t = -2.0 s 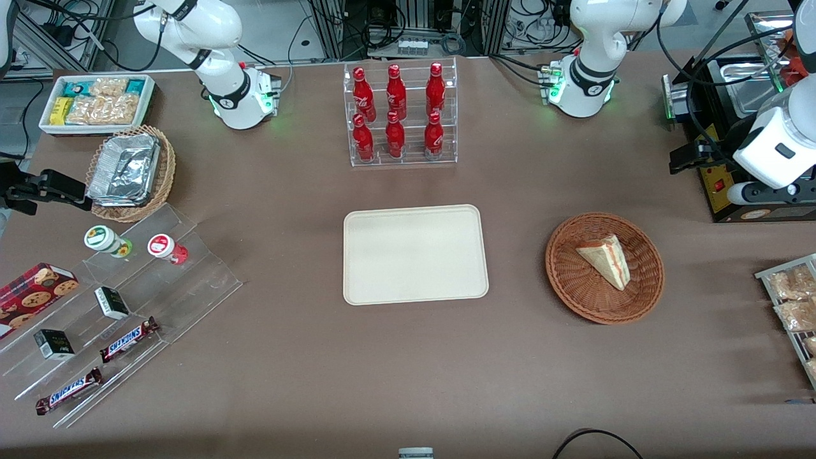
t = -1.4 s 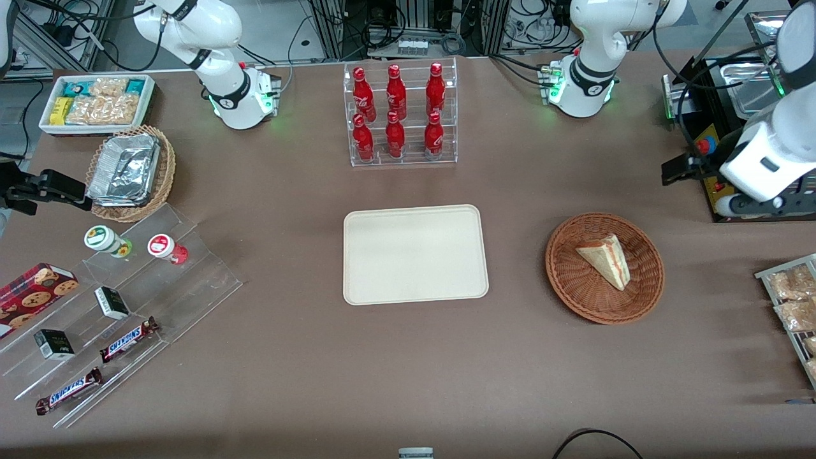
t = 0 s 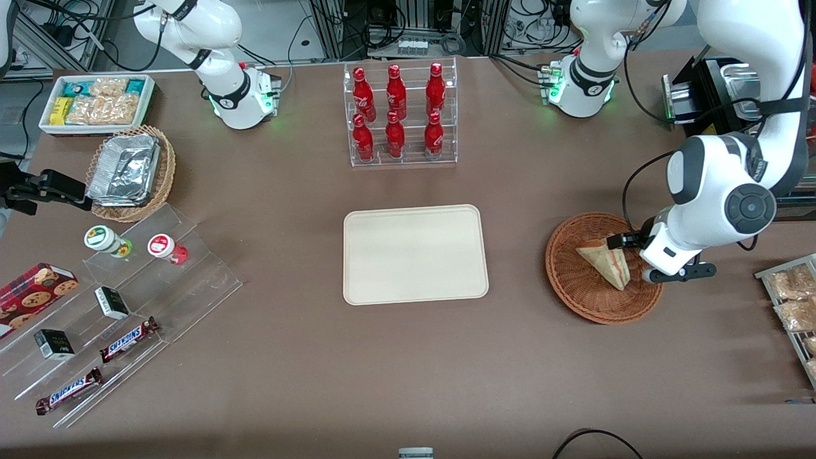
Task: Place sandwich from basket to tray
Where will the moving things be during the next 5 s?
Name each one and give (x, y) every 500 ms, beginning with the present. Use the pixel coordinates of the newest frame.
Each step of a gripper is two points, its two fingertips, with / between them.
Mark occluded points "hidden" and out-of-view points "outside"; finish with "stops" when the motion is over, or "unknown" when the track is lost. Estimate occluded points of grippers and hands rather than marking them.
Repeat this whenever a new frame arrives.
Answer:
wrapped triangular sandwich: (607, 260) (607, 260) (607, 260) (607, 260) (607, 260) (608, 259) (587, 256) (532, 256) (478, 255) (433, 253) (426, 251)
gripper: (613, 246)/(650, 240) (606, 255)/(636, 236) (602, 263)/(627, 241) (597, 262)/(621, 239) (594, 260)/(614, 241) (600, 253)/(608, 246) (587, 246)/(592, 242) (529, 233)/(535, 231) (464, 228)/(470, 227) (426, 232)/(432, 231) (412, 236)/(418, 235)

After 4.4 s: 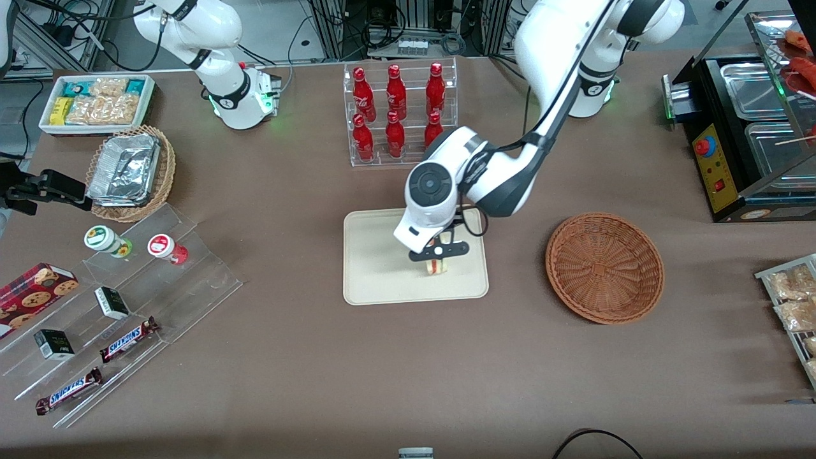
wrapped triangular sandwich: (435, 254) (427, 251) (419, 249) (413, 247) stops
gripper: (431, 231)/(437, 230) (413, 237)/(419, 236) (411, 235)/(417, 234) (409, 233)/(415, 232) (409, 232)/(414, 231) (407, 232)/(416, 230) (394, 235)/(425, 229) (391, 224)/(427, 217) (415, 227)/(454, 224) (478, 235)/(521, 240) (529, 230)/(573, 238)

